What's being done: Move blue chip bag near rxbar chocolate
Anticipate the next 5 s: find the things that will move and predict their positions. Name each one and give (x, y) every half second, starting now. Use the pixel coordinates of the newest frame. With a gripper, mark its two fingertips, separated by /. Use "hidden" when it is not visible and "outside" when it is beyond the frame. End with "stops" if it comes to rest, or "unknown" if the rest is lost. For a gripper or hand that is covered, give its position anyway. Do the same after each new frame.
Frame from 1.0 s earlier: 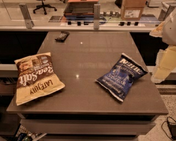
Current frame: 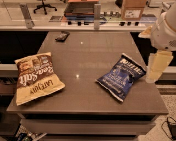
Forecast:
blue chip bag: (122, 77) (122, 77) (122, 77) (122, 77) (121, 75) (120, 74) (119, 72) (119, 70) (120, 68) (120, 54) (114, 45)
robot gripper with yellow fingers: (139, 36)/(149, 82) (126, 40)/(141, 82) (113, 45)/(136, 84) (109, 55)/(134, 91) (109, 63)/(127, 89) (112, 70)/(121, 84) (112, 71)/(118, 80) (113, 69)/(117, 76) (113, 66)/(117, 72) (113, 51)/(116, 56) (107, 42)/(110, 47)

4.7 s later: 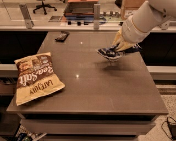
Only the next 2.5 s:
blue chip bag: (120, 50) (111, 43) (102, 37) (94, 32) (89, 33) (85, 33)
robot gripper with yellow fingers: (112, 46)/(116, 51) (104, 39)/(107, 44) (96, 33)/(99, 37) (89, 28)/(92, 33) (85, 28)/(87, 33) (80, 28)/(83, 33)

